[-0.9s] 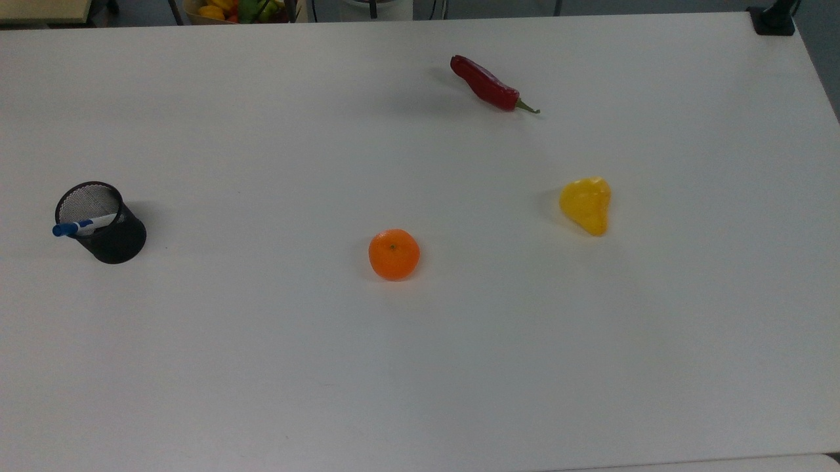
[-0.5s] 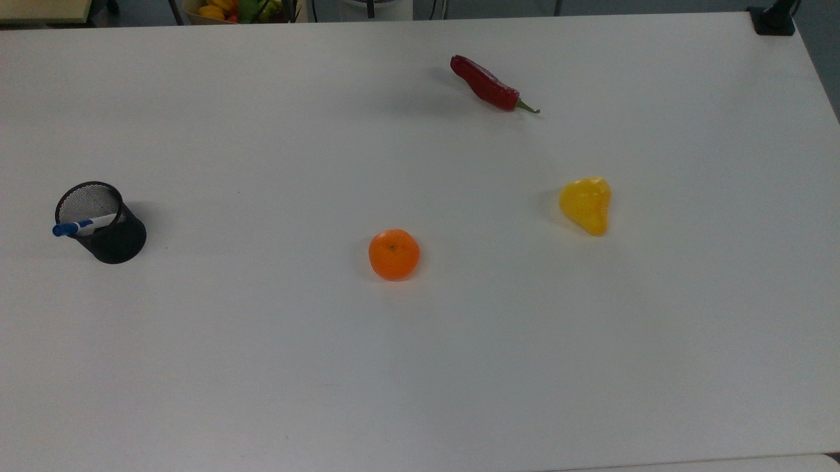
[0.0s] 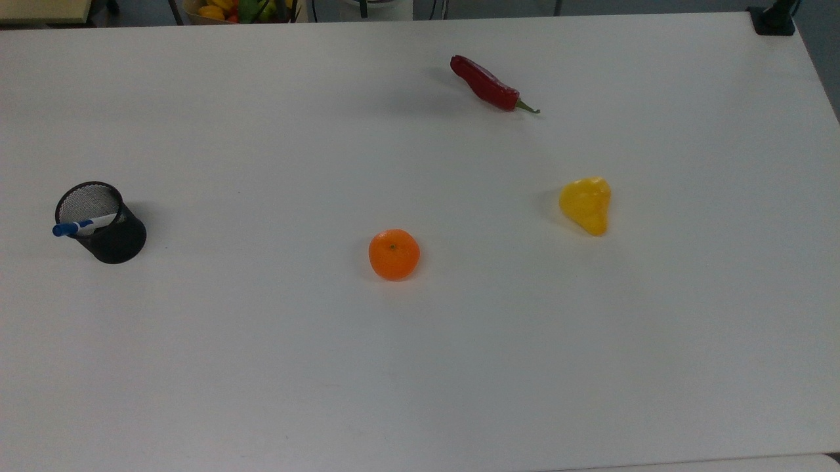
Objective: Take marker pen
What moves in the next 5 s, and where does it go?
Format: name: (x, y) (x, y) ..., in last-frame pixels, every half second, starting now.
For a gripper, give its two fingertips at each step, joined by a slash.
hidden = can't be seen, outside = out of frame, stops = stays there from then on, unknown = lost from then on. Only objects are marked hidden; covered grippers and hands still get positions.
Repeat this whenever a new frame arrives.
blue and white marker pen: (93, 223) (93, 223) (93, 223) (93, 223) (93, 223) (93, 223) (93, 223) (93, 223) (93, 223) (82, 219) (50, 210)
black mesh pen holder: (101, 223) (101, 223) (101, 223) (101, 223) (101, 223) (101, 223) (101, 223) (101, 223) (101, 223) (87, 219) (84, 219)
gripper: (284, 15)/(358, 14) (225, 27)/(303, 31) (169, 56)/(247, 65) (88, 70)/(162, 88) (27, 117)/(88, 141) (22, 162)/(74, 186) (27, 194)/(76, 218) (44, 215)/(86, 235) (46, 226)/(81, 243) (45, 231)/(56, 237) (11, 216)/(23, 222)

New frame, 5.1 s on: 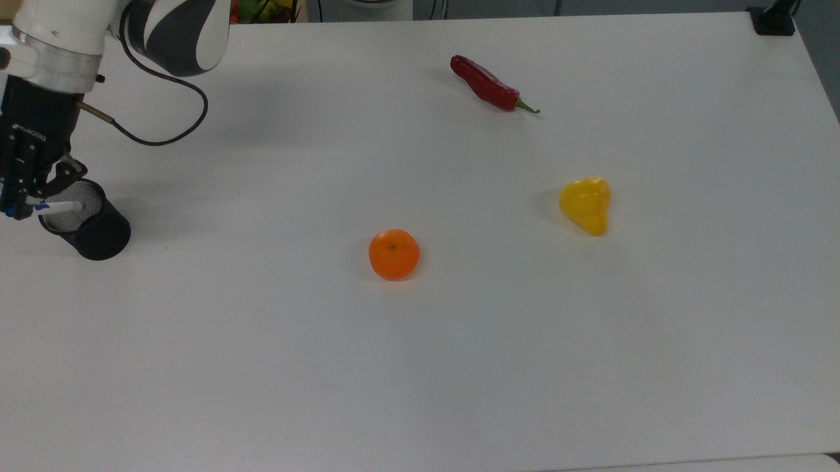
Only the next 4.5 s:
blue and white marker pen: (46, 208) (51, 168) (121, 142) (245, 136) (328, 135) (400, 124) (436, 131) (446, 139) stops
gripper: (5, 211)/(17, 217) outside (84, 150)/(98, 155) (226, 158)/(239, 160) (328, 174)/(340, 174) (409, 148)/(420, 146) (440, 164)/(450, 162) (426, 170)/(469, 161) (407, 150)/(464, 140) (357, 55)/(424, 50)

